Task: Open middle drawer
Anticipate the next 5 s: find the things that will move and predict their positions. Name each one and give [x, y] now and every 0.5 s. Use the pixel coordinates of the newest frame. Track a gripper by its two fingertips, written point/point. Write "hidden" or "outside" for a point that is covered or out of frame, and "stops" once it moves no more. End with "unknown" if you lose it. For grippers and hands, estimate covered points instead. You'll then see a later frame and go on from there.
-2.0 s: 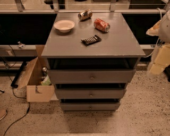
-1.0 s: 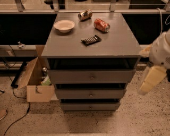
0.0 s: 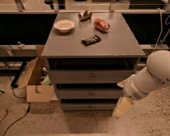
robot gripper: [118, 84]/[115, 117] [111, 89]/[110, 120] [107, 91]/[107, 120] [104, 92]/[104, 119] [106, 90]/[106, 116] [108, 88]/[108, 114] [108, 88]/[108, 113] [106, 88]/[107, 112] [103, 88]/[106, 111] [101, 86]/[104, 109] [100, 85]/[103, 107]

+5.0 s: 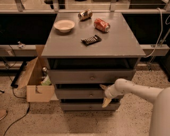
gray drawer with knob: [91, 92] [91, 92] [91, 93] [91, 94] [91, 94] [91, 95] stops
robot gripper: [100, 85]/[103, 107] [100, 85]/[102, 104] [101, 87]/[102, 99] [102, 89]/[103, 99] [103, 91]/[104, 100] [104, 92]/[104, 100] [104, 92]/[105, 100] [104, 89]/[107, 105] [104, 88]/[109, 110] [106, 92]/[111, 114] [108, 96]/[110, 114]

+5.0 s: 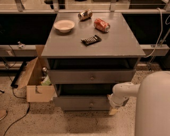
gray drawer with knob: [91, 96] [91, 98] [91, 99] [91, 100] [91, 100] [91, 100] [91, 100] [91, 100] [91, 101] [92, 103] [92, 104]
robot gripper: [108, 96]/[110, 114] [109, 99]/[110, 111] [109, 101]/[111, 108] [110, 105]/[112, 111] [110, 105]/[112, 116] [110, 98]/[115, 121] [109, 97]/[115, 122] [109, 100]/[114, 122] [111, 104]/[113, 121] [112, 109]/[113, 118] [112, 110]/[113, 119]

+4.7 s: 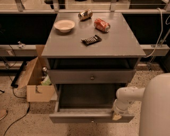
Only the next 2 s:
robot gripper: [112, 110]/[113, 119] [112, 110]/[113, 119] [112, 110]/[113, 120] [113, 109]/[115, 121] [115, 105]/[119, 127]

